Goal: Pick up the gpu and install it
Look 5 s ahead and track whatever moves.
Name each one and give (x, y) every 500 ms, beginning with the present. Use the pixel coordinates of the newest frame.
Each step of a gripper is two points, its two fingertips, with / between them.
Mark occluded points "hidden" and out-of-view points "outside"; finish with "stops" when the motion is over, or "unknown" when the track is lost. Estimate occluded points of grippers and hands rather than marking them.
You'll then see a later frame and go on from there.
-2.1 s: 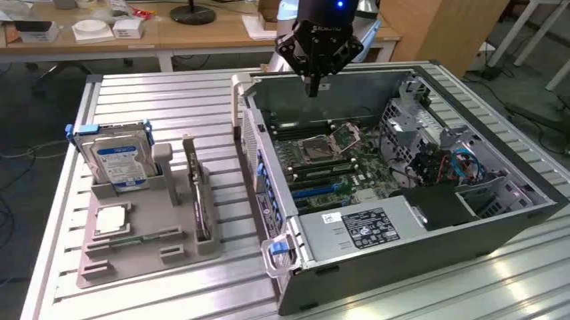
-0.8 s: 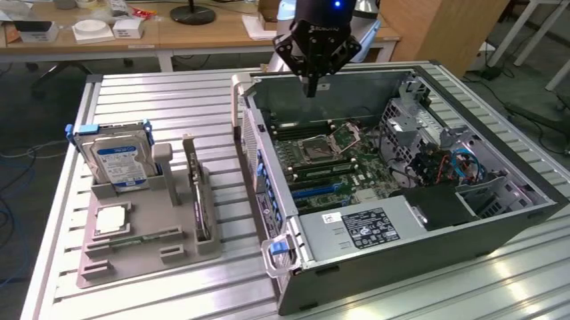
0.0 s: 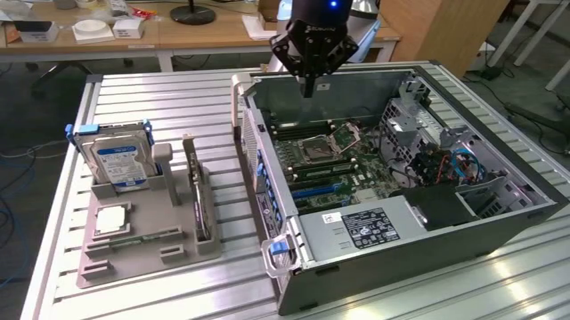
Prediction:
gripper: (305, 96)/(305, 96) (303, 96)/(303, 96) (300, 96)/(300, 96) (297, 96)/(297, 96) (294, 97)/(294, 97) (291, 97)/(291, 97) (288, 97)/(288, 97) (285, 97)/(285, 97) (282, 98)/(282, 98) (277, 98)/(277, 98) (270, 99)/(270, 99)

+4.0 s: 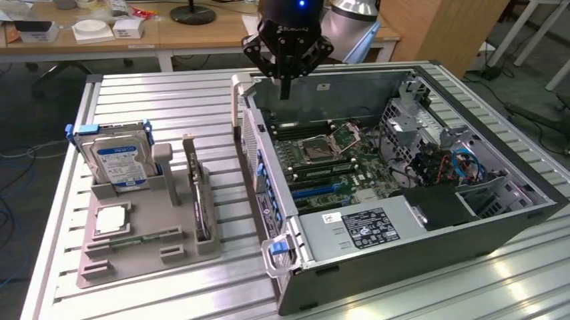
gripper: (282, 98)/(282, 98) (277, 98)/(277, 98) (270, 99)/(270, 99) (259, 100)/(259, 100) (247, 101)/(247, 101) (237, 102)/(237, 102) (225, 103)/(225, 103) (217, 104)/(217, 104) (208, 104)/(208, 104) (196, 106)/(196, 106) (185, 107)/(185, 107)

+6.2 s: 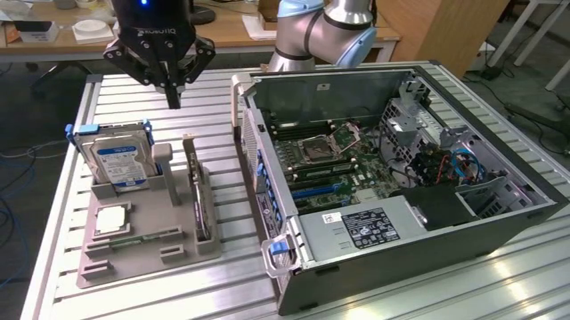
gripper: (176, 108)/(175, 108) (180, 107)/(171, 108) (188, 106)/(162, 108) (192, 107)/(157, 109) (193, 108)/(157, 111) (194, 120)/(158, 124) (195, 128)/(159, 132) (195, 133)/(160, 137) (197, 140)/(161, 144) (200, 143)/(165, 147) (202, 147)/(168, 152)

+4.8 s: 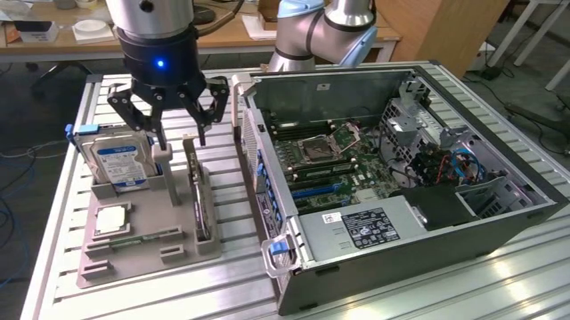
gripper: (202, 145)/(167, 149) (203, 152)/(168, 156) (204, 159)/(170, 163) (205, 165)/(171, 170) (206, 169)/(173, 175) (207, 172)/(174, 178) (208, 176)/(175, 182) (208, 180)/(176, 185) (209, 183)/(177, 189) (209, 186)/(178, 192) (209, 190)/(179, 195)

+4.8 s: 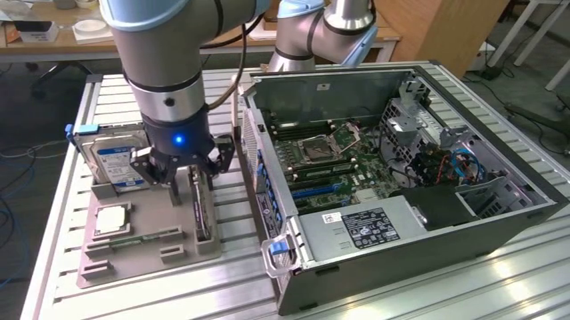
gripper: (209, 189)/(178, 194) (210, 192)/(179, 197) (210, 195)/(180, 201) (211, 198)/(181, 204) stops

